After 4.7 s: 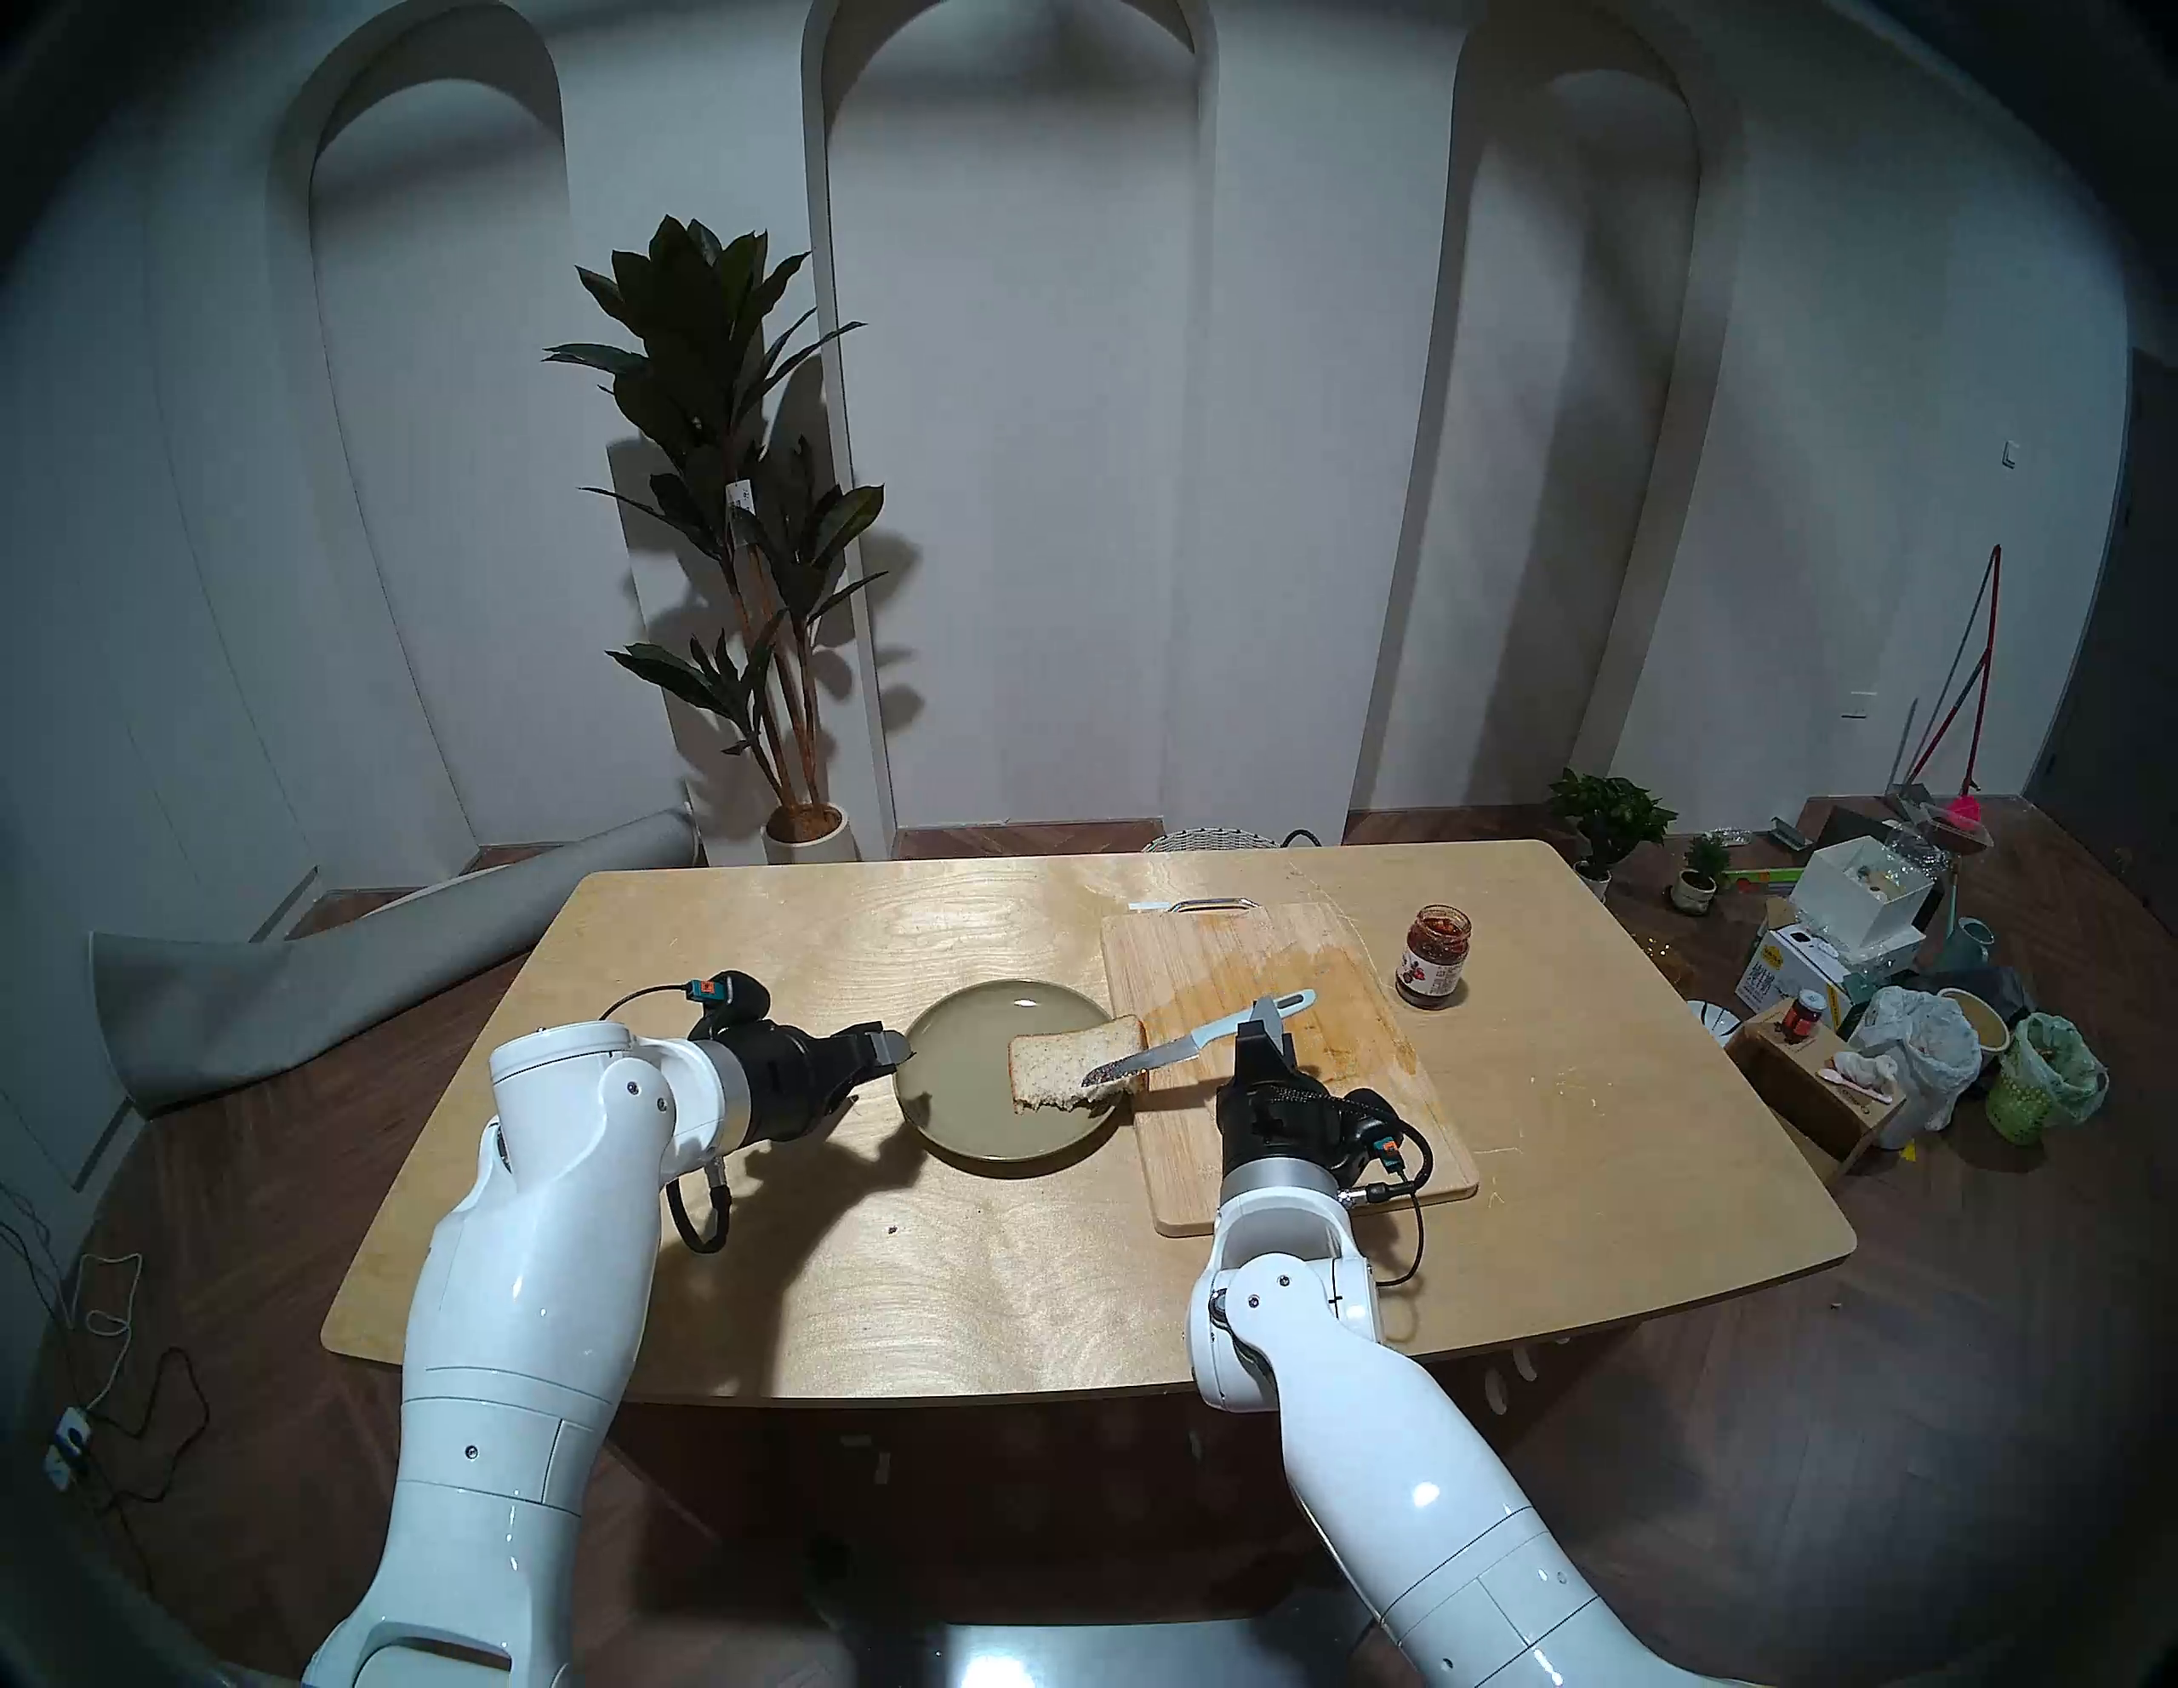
knife with light blue handle: (1198, 1038) (1190, 1030) (1182, 1022) (1177, 1020) (1177, 1018) (1173, 1018) (1166, 1018) (1158, 1023) (1147, 1031) (1154, 1030) (1169, 1024)
robot's left gripper: (836, 1078)/(903, 1050) (858, 1068)/(906, 1048) (872, 1085)/(905, 1072) (864, 1105)/(908, 1088) (870, 1105)/(906, 1090) (883, 1103)/(909, 1093) (887, 1101)/(908, 1093) stops
robot's right gripper: (1253, 1004)/(1253, 1002) (1254, 988)/(1253, 986) (1234, 997)/(1233, 994) (1233, 987)/(1232, 985) (1234, 987)/(1233, 985) (1225, 985)/(1224, 983) (1210, 993)/(1210, 990) (1207, 968)/(1206, 966) (1191, 994)/(1190, 992) (1196, 986)/(1194, 984) (1217, 984)/(1215, 982)

